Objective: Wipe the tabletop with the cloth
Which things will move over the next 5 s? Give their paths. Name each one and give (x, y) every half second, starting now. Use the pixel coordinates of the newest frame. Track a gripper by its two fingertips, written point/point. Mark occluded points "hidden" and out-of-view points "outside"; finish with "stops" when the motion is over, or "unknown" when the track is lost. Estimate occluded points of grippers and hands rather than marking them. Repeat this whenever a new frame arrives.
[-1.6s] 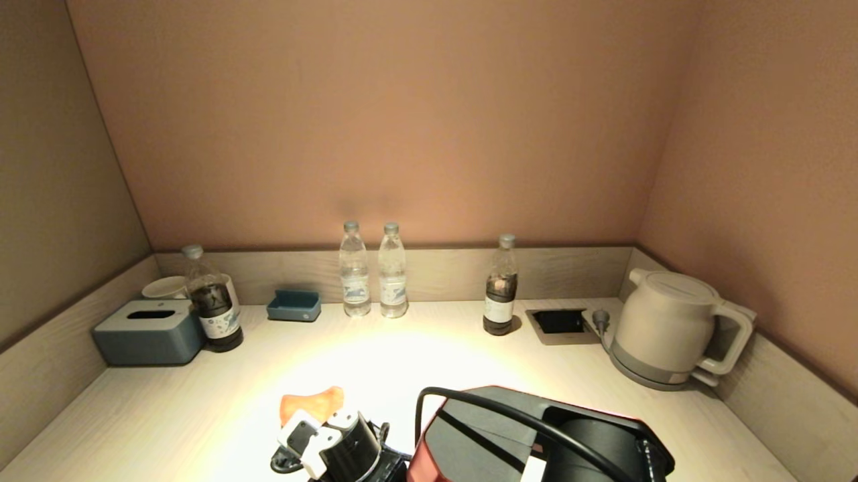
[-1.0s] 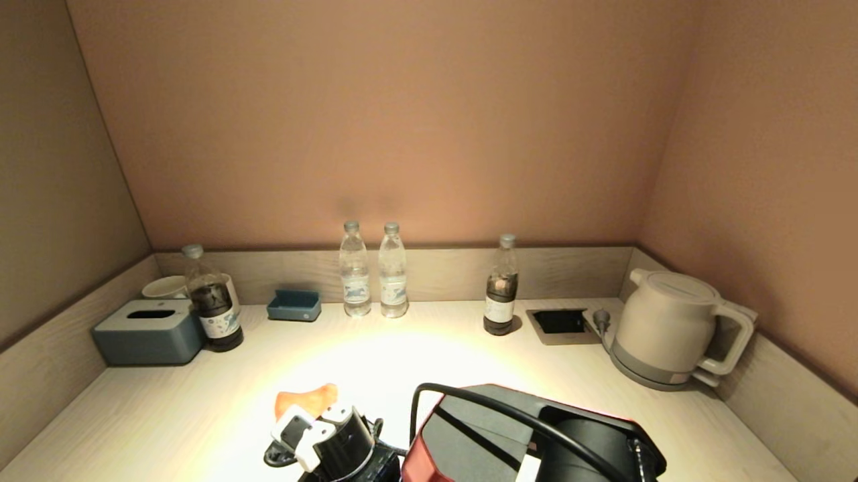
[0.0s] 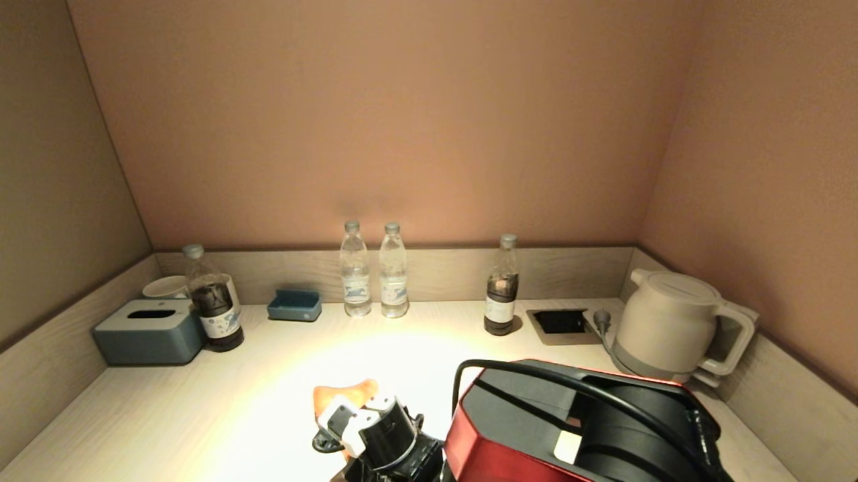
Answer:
orange cloth: (353, 422) (378, 425) (404, 427) (429, 427) (456, 425) (464, 412) (419, 374) (328, 352) (271, 340) (252, 354) (275, 395)
robot's right gripper: (424, 389)/(425, 389) (454, 401)/(454, 400) (479, 402)/(479, 401) (505, 405)/(506, 404) (529, 406)/(530, 405) (532, 377)/(532, 377) (490, 325)/(491, 325) (407, 284)/(408, 284) (363, 276)/(364, 276) (341, 283)/(342, 283) (359, 309)/(360, 308)

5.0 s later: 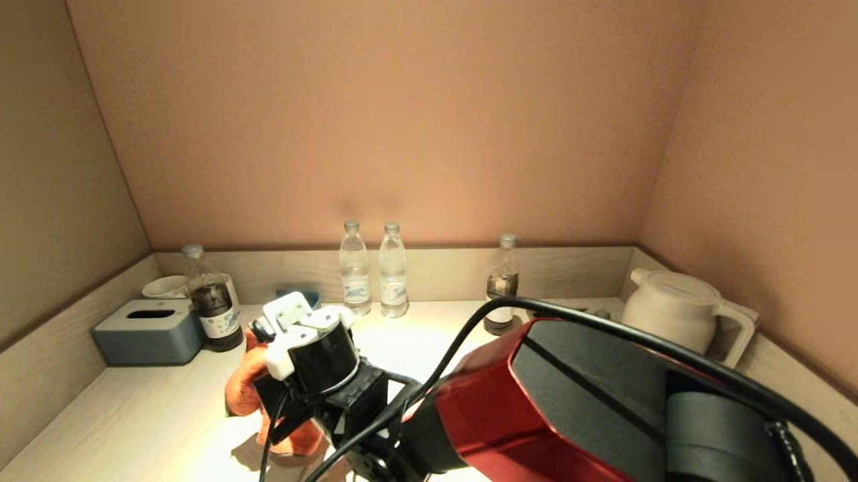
orange cloth: (275, 395) (269, 421) (263, 446) (263, 458) (268, 461) (273, 464) (282, 456) (314, 434) (365, 415) (399, 397) (426, 380)
robot's right gripper: (359, 309)/(360, 308) (365, 331)/(366, 330) (344, 370)/(345, 369) (324, 387)/(324, 386) (335, 402)/(335, 401) (353, 401)/(354, 400) (372, 393)/(373, 392) (400, 366)/(401, 366) (443, 353)/(444, 353) (477, 334)/(477, 333) (498, 318)/(498, 317)

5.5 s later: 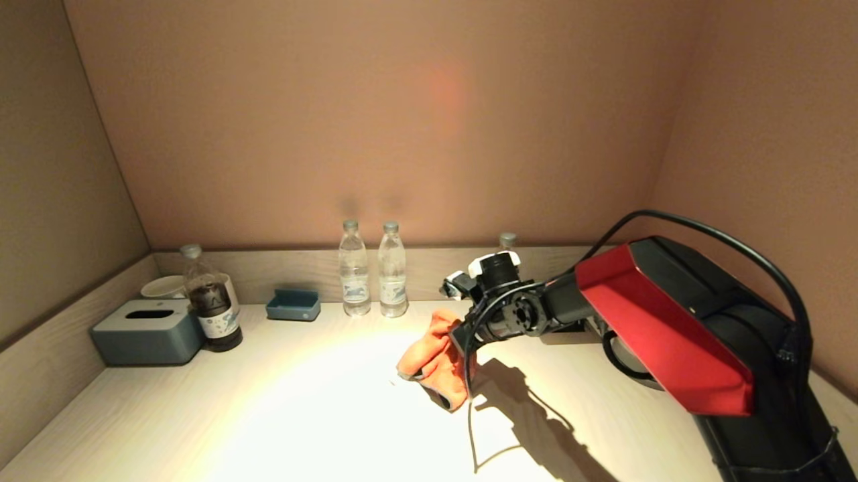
orange cloth: (437, 361) (429, 357) (416, 370) (380, 389) (348, 414) (353, 432) (420, 412) (480, 403) (550, 399) (630, 386) (683, 384)
robot's right gripper: (507, 300)/(507, 300) (494, 294)/(494, 293) (457, 311)/(457, 310) (418, 337)/(419, 336) (388, 358)/(388, 357) (425, 383)/(426, 383) (502, 363)/(502, 363) (556, 350)/(557, 349) (620, 342)/(621, 341) (711, 325)/(711, 325) (787, 327)/(788, 327)

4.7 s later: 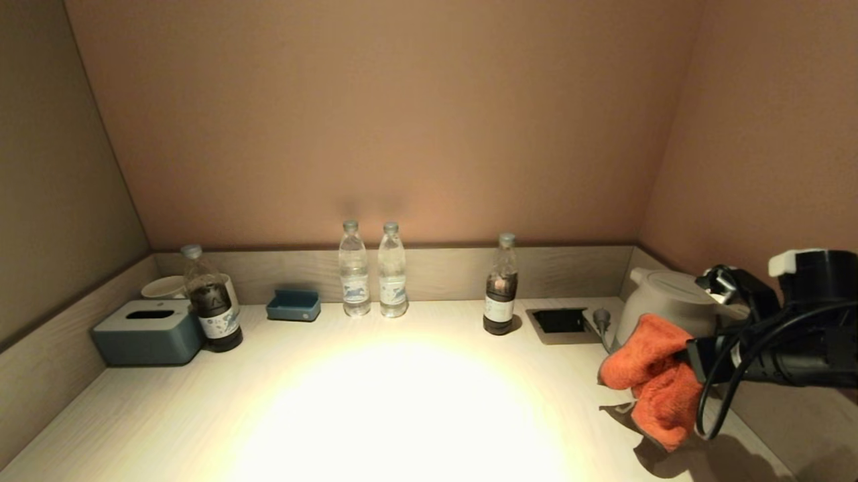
orange cloth: (657, 382) (696, 385) (687, 390) (688, 397) (700, 405) (700, 412) (699, 417) stops
robot's right gripper: (744, 323)/(744, 323) (792, 331)/(793, 331) (770, 334)/(771, 335) (772, 339)/(773, 339) (795, 351)/(796, 352) (782, 358)/(783, 358) (773, 361)/(774, 361) (770, 370)/(780, 370) (744, 368)/(800, 374) (736, 343)/(814, 350) (755, 321)/(816, 323)

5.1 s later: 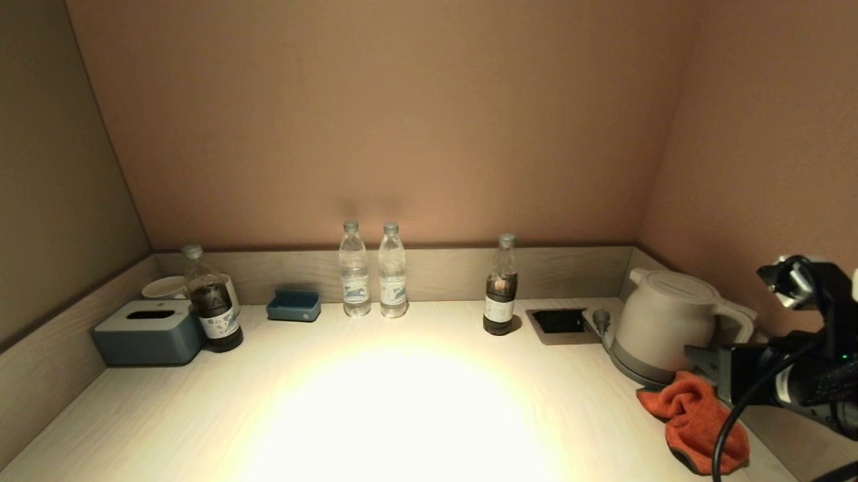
robot's right gripper: (761, 318)/(815, 319) (837, 285)/(837, 285) outside outside stops

